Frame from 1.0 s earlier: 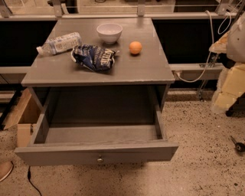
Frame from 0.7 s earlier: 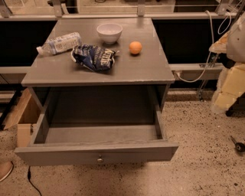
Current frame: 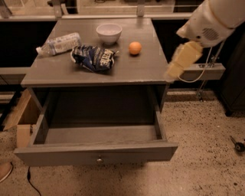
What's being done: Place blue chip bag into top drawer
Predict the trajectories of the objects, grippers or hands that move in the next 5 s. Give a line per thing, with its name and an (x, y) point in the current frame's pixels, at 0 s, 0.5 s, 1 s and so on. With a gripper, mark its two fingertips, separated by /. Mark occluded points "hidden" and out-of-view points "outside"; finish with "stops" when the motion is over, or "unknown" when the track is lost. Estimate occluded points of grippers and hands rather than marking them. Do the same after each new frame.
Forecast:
blue chip bag: (94, 58) (94, 58) (94, 58) (94, 58) (94, 58) (94, 58) (93, 58) (94, 58) (98, 57) (107, 56) (113, 56)
robot gripper with yellow fingers: (168, 80)/(166, 75) (144, 65)/(143, 60) (129, 58)/(129, 53) (115, 59)/(116, 53) (97, 63)/(99, 54) (84, 66)/(86, 56) (81, 65)/(84, 57) (82, 62)/(85, 56) (90, 56)/(91, 52) (100, 53)/(102, 50) (105, 53)/(107, 49)

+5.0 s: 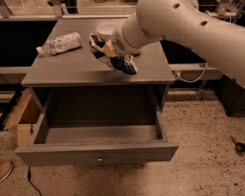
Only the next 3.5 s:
blue chip bag: (113, 56) (115, 65) (115, 88) (113, 102) (112, 104) (116, 110) (120, 115) (124, 118)
robot gripper with yellow fingers: (105, 53)/(107, 49) (107, 62)/(109, 59) (106, 86)/(108, 83) (103, 99)/(105, 96) (102, 101)/(105, 98) (107, 107)/(109, 104) (111, 113)/(113, 109) (113, 118)/(116, 108)

